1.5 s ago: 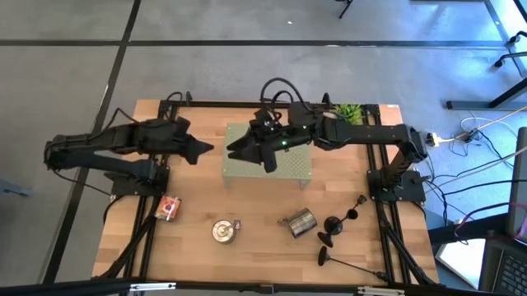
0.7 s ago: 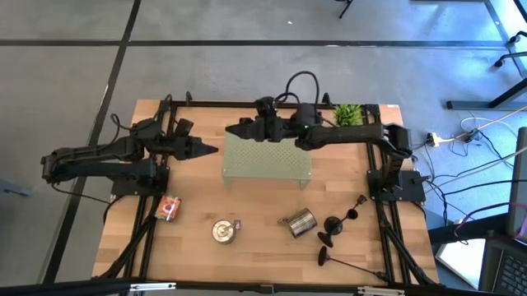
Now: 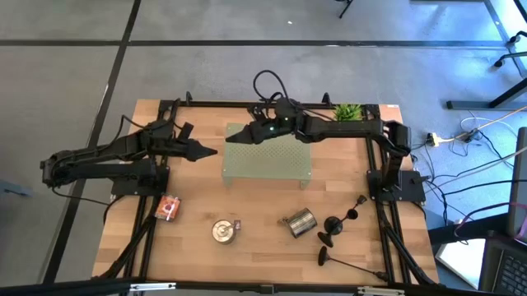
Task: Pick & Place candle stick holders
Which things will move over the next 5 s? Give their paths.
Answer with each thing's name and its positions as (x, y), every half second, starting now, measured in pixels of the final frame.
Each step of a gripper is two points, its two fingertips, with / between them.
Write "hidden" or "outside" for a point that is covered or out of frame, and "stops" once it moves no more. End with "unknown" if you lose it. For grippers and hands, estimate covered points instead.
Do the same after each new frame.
robot's right gripper: (225, 140)/(226, 140) (248, 144)/(252, 142) (286, 151)/(294, 148) (312, 158)/(323, 155) (320, 155)/(325, 154) (317, 159)/(317, 159) (316, 158)/(316, 158) (308, 155)/(308, 155) (312, 151)/(312, 151) (308, 130)/(308, 130) (287, 143)/(287, 142)

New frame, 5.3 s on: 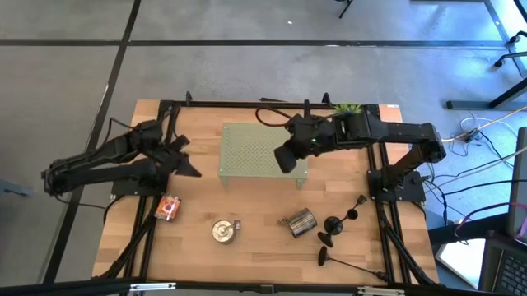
robot's left gripper: (201, 177)/(201, 177) (198, 194)/(198, 195) (207, 223)/(207, 223) (177, 220)/(178, 220) (158, 231)/(158, 231) (154, 238)/(154, 238) (162, 237)/(162, 237) (167, 233)/(167, 234) (160, 222)/(160, 223) (161, 216)/(160, 220) (163, 209)/(163, 213)
robot's right gripper: (275, 152)/(275, 152) (274, 166)/(274, 166) (277, 182)/(277, 182) (282, 185)/(282, 184) (284, 184)/(284, 184) (283, 181)/(283, 181) (284, 172)/(284, 171) (302, 166)/(302, 166) (311, 172)/(311, 172) stops

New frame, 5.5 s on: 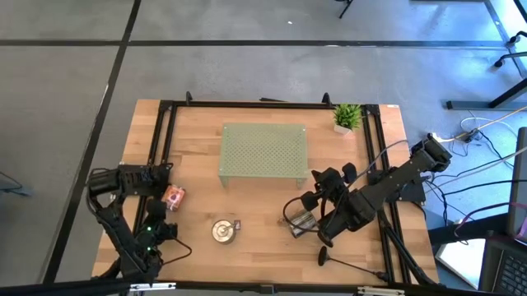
robot's left gripper: (164, 206)/(164, 206) (171, 205)/(171, 205) (181, 206)/(181, 206) (178, 199)/(178, 199) (167, 211)/(167, 212) (173, 266)/(173, 266) (167, 243)/(167, 243) (171, 240)/(171, 240) (169, 242)/(169, 242) (156, 246)/(156, 246) (172, 226)/(172, 226)
robot's right gripper: (313, 171)/(313, 171) (316, 168)/(316, 168) (317, 172)/(318, 172) (319, 188)/(319, 188) (303, 205)/(303, 204) (295, 206)/(295, 206) (296, 201)/(296, 201) (298, 195)/(299, 195) stops

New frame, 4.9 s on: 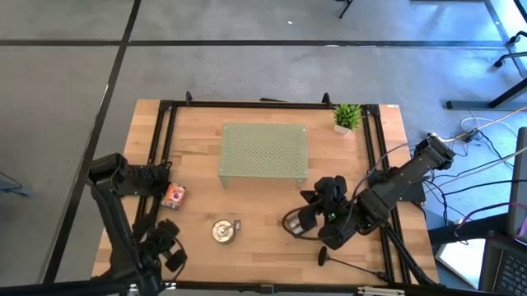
metal candle holder with orange label: (174, 196) (174, 196) (174, 196) (174, 196) (174, 196) (176, 193) (180, 192) (187, 215) (190, 206) (213, 180) (233, 165)
robot's left gripper: (172, 231)/(172, 231) (171, 216)/(171, 216) (154, 212)/(154, 212) (162, 205)/(162, 214) (166, 197)/(166, 205) (166, 190)/(166, 196) (170, 192)/(170, 193) (174, 208)/(174, 208) (173, 200)/(173, 200) (195, 176)/(195, 176) (222, 158)/(222, 158)
robot's right gripper: (301, 192)/(301, 192) (304, 191)/(304, 191) (305, 191)/(305, 191) (303, 191)/(304, 191) (304, 191)/(304, 190) (302, 194)/(302, 194) (302, 196)/(302, 196) (302, 198)/(302, 198) (301, 208)/(301, 208) (292, 202)/(292, 201) (290, 184)/(290, 184)

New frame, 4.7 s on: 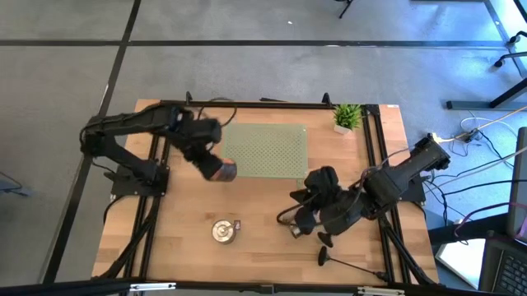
metal candle holder with orange label: (222, 170) (240, 162) (240, 148) (235, 138) (241, 86) (248, 63) (256, 106) (253, 121) (250, 136) (249, 147) (251, 154)
robot's left gripper: (206, 165)/(206, 165) (227, 157)/(227, 157) (227, 145)/(227, 145) (222, 129)/(222, 129) (228, 78)/(228, 78) (234, 57)/(234, 57) (247, 98)/(247, 98) (242, 120)/(242, 120) (240, 132)/(240, 132) (242, 138)/(242, 138) (243, 142)/(243, 143)
robot's right gripper: (291, 194)/(291, 194) (290, 182)/(290, 182) (288, 169)/(289, 169) (288, 165)/(288, 165) (288, 155)/(288, 154) (286, 150)/(286, 150) stops

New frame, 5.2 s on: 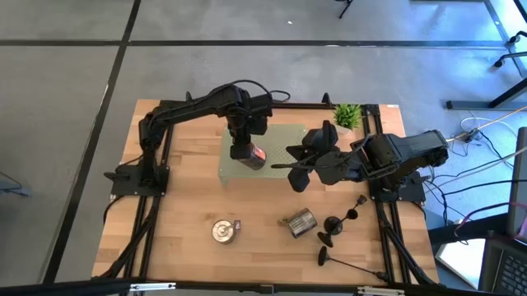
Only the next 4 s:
robot's left gripper: (244, 145)/(244, 145) (244, 142)/(244, 142) (244, 141)/(244, 144) (243, 139)/(243, 143) (249, 136)/(249, 140) (250, 152)/(249, 152) (245, 156)/(245, 156) stops

